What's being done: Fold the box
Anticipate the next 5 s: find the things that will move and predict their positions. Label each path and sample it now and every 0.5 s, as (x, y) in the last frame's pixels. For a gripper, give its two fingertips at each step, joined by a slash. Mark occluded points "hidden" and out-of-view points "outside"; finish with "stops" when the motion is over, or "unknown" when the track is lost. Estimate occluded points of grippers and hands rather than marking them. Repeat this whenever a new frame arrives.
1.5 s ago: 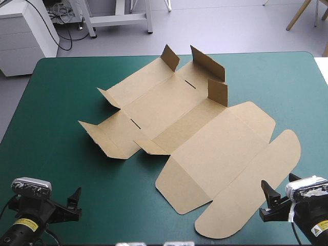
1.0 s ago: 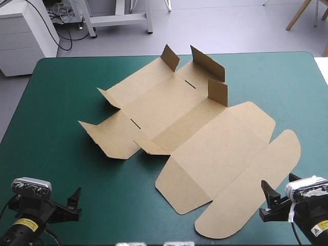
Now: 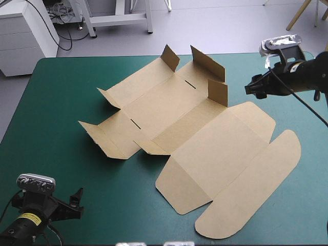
brown cardboard box: (199, 138) (199, 138) (199, 138) (199, 138) (195, 137) (190, 138) (185, 139) (176, 152) (171, 156) stops
right gripper: (259, 96)/(255, 78) (238, 97)/(238, 81) (217, 98)/(221, 84) (215, 96)/(218, 91) (216, 96)/(218, 94) (206, 94)/(207, 92) (195, 92)/(196, 90) (173, 98)/(174, 95) (163, 99)/(164, 96) (162, 106)/(161, 92) (187, 107)/(179, 99)

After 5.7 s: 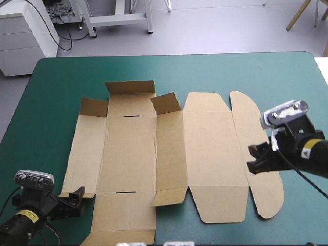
brown cardboard box: (171, 156) (171, 156) (171, 156) (171, 156) (171, 156) (171, 156) (172, 156) (176, 155) (180, 154) (179, 152) (173, 159)
left gripper: (55, 183)/(84, 187) (72, 159)/(93, 164) (71, 145)/(86, 152) (51, 157)/(69, 159) (49, 170)/(73, 161) (60, 169)/(80, 158) (75, 168)/(92, 155) (89, 166)/(103, 158) (99, 163)/(103, 160) (105, 134)/(107, 132) (126, 114)/(128, 111)
right gripper: (255, 171)/(250, 148) (260, 178)/(253, 158) (262, 181)/(254, 164) (261, 179)/(253, 161) (260, 177)/(252, 159) stops

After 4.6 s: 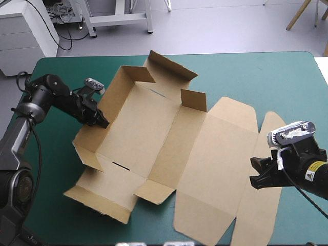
brown cardboard box: (179, 152) (171, 161) (172, 167) (175, 171) (175, 172) (174, 173) (174, 173) stops
left gripper: (106, 127)/(108, 125) (131, 110)/(133, 108) (157, 110)/(157, 107) (163, 124)/(164, 121) (161, 132)/(161, 129) (158, 135)/(158, 133) stops
right gripper: (260, 178)/(251, 159) (258, 177)/(253, 159) (255, 181)/(254, 165) (265, 171)/(269, 155) (269, 142)/(273, 127) (264, 108)/(268, 94) (257, 102)/(261, 89) (252, 122)/(256, 111) (247, 142)/(249, 136) (242, 153)/(243, 149) (238, 158)/(243, 152)

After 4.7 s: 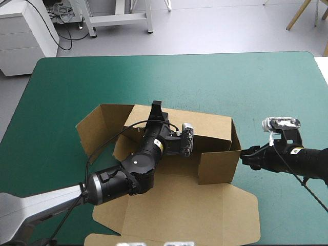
brown cardboard box: (171, 174) (171, 174) (171, 174) (171, 174) (171, 174) (170, 173) (168, 174) (165, 175) stops
left gripper: (158, 136)/(158, 134) (158, 136)/(158, 134) (158, 136)/(158, 134) (158, 136)/(159, 134) (159, 136)/(159, 134) (159, 136)/(159, 134) (165, 140)/(166, 129) (175, 145)/(178, 122) (184, 152)/(188, 118) (175, 136)/(160, 102) (85, 94)/(77, 84)
right gripper: (240, 156)/(242, 152) (237, 160)/(244, 152) (233, 163)/(246, 153) (227, 164)/(244, 153) (218, 160)/(236, 152) (219, 156)/(230, 152) (221, 153)/(227, 151) (220, 151)/(225, 150) stops

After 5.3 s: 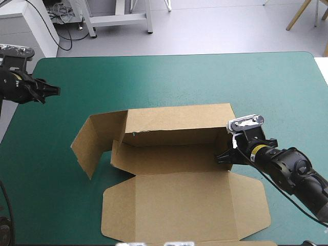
brown cardboard box: (176, 175) (190, 163) (191, 159) (191, 157) (190, 156) (190, 155) (190, 155) (189, 155) (193, 147) (197, 151) (197, 157)
left gripper: (48, 94)/(44, 88) (64, 122)/(61, 117) (67, 124)/(64, 120) stops
right gripper: (227, 145)/(231, 143) (244, 131)/(248, 130) (232, 115)/(236, 114) (226, 105)/(234, 103) (228, 102)/(242, 100) (224, 102)/(245, 100) (217, 107)/(238, 105) (220, 105)/(231, 104) (229, 96)/(234, 95) (234, 102)/(238, 101) (231, 108)/(236, 107)

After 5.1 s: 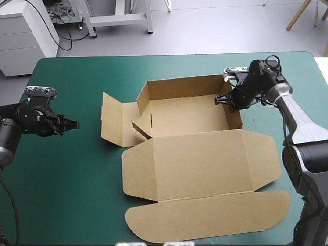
brown cardboard box: (197, 158) (198, 158) (198, 158) (198, 158) (198, 158) (197, 157) (199, 134) (194, 130) (189, 128) (196, 128) (201, 129)
left gripper: (68, 126)/(66, 121) (68, 125)/(66, 121) (69, 124)/(67, 120) (71, 125)/(69, 121) (71, 127)/(69, 123) (70, 128)/(68, 124) (68, 128)/(67, 125) (79, 115)/(78, 112) (107, 99)/(106, 96) (132, 84)/(132, 81) (145, 79)/(145, 76)
right gripper: (230, 109)/(235, 108) (235, 89)/(251, 88) (238, 92)/(257, 88) (219, 108)/(239, 104) (215, 108)/(237, 104) (228, 106)/(233, 105) (239, 86)/(242, 85) (242, 80)/(246, 79) (237, 77)/(240, 76) stops

